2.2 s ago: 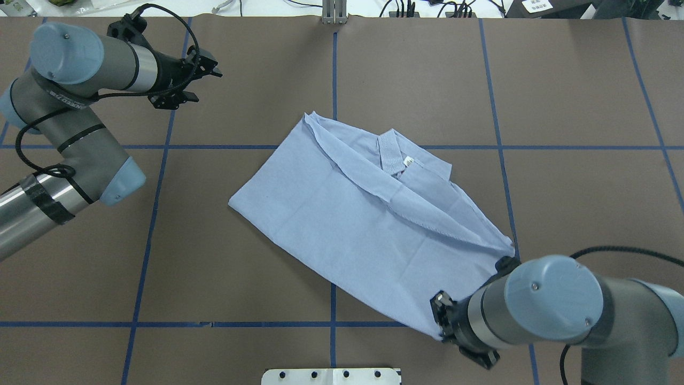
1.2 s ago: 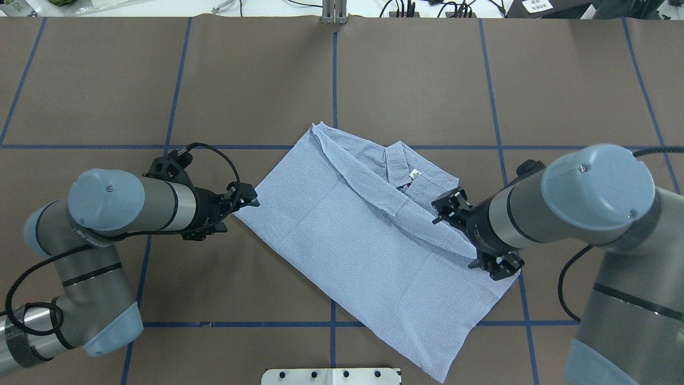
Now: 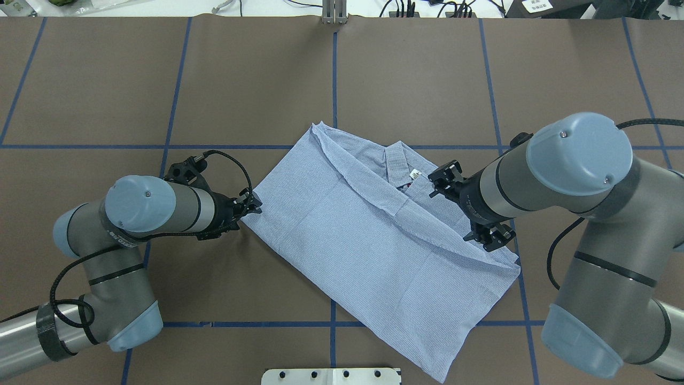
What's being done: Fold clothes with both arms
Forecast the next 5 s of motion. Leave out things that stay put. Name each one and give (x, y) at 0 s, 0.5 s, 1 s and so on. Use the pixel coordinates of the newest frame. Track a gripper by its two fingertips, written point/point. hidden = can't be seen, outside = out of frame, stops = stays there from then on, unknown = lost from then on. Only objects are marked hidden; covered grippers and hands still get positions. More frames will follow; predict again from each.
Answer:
light blue striped shirt: (381, 244) (380, 243) (377, 239) (323, 195) stops
robot's left gripper: (239, 224)/(259, 209) (248, 212)/(249, 212) (236, 168)/(236, 167) (246, 89)/(247, 89) (240, 76)/(256, 66) (195, 107)/(214, 97) (173, 122)/(193, 113) stops
robot's right gripper: (434, 196)/(465, 235) (434, 196)/(465, 236) (434, 195)/(465, 235) (429, 194)/(460, 233) (400, 192)/(431, 230) (368, 244)/(410, 260) (363, 260)/(405, 253) (359, 257)/(399, 244) (369, 255)/(406, 239) (408, 245)/(444, 226) (418, 243)/(455, 223)

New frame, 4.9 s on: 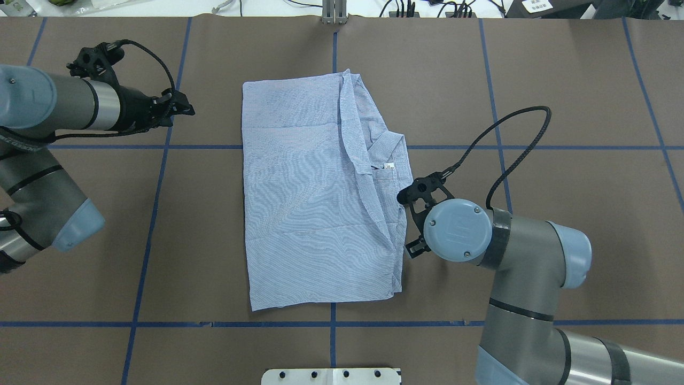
robot's left gripper: (172, 122)/(193, 111) (160, 131)/(181, 120) stops
robot's right gripper: (421, 245)/(458, 225) (381, 226)/(418, 207) (369, 221)/(405, 204) (381, 219)/(416, 201) (416, 200)/(451, 180) (407, 202)/(447, 192) (372, 226)/(408, 248) (375, 243)/(397, 278) (379, 254)/(400, 290) (381, 264)/(400, 295) (386, 280)/(389, 285)

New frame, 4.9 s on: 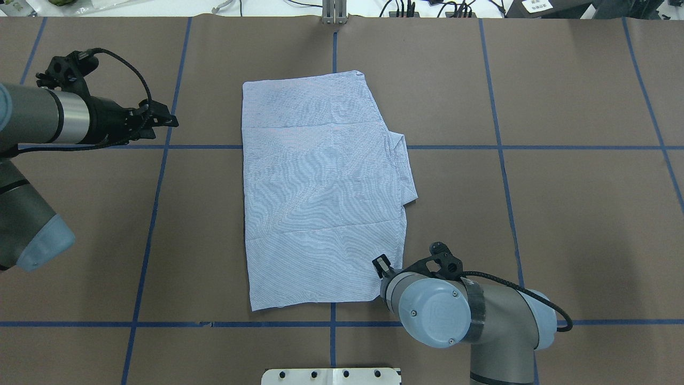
light blue striped shirt: (322, 192) (324, 196) (326, 202) (327, 203) (327, 203) (327, 203) (327, 203) (327, 203) (327, 200) (327, 187) (325, 168)
robot's left gripper: (155, 133)/(177, 122) (157, 134)/(178, 122) (197, 179)/(215, 161) (227, 274)/(246, 254) (238, 305)/(257, 287) (246, 317)/(262, 302) (248, 317)/(261, 305) (257, 307)/(257, 307) (261, 291)/(262, 291) (254, 213)/(254, 213) (248, 149)/(249, 149)
robot's right gripper: (385, 279)/(389, 285) (387, 290)/(387, 290) (387, 299)/(388, 300) (387, 300)/(388, 301) (387, 300)/(388, 301) (386, 300)/(387, 301) (386, 300)/(386, 301) (386, 300)/(386, 300) (382, 290)/(383, 291) (391, 221)/(392, 221) (393, 154)/(394, 155)

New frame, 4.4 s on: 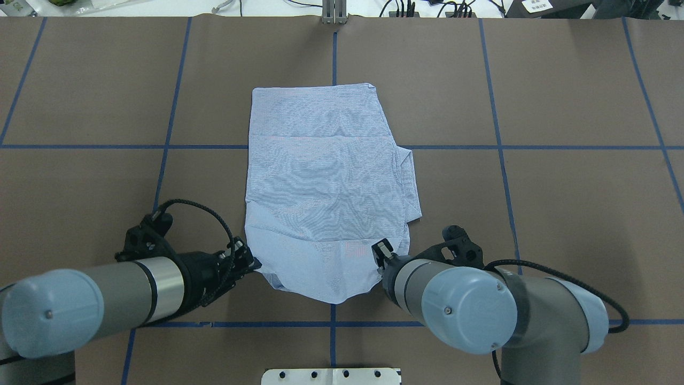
light blue striped shirt: (327, 192) (326, 173) (324, 154) (323, 144) (322, 138) (323, 132) stops
robot's left gripper: (255, 235)/(256, 235) (251, 163)/(252, 163) (249, 124)/(249, 124) (254, 98)/(254, 98) (259, 87)/(260, 87) (252, 76)/(264, 62) (236, 62)/(252, 47) (181, 67)/(200, 58) (74, 65)/(99, 70) outside outside
robot's right gripper: (387, 243)/(387, 244) (395, 169)/(395, 170) (386, 125)/(386, 126) (377, 103)/(378, 104) (373, 97)/(373, 98) (371, 67)/(379, 78) (381, 40)/(406, 68) (438, 56)/(473, 72) (543, 74)/(586, 78) (639, 110)/(683, 109) (683, 133)/outside

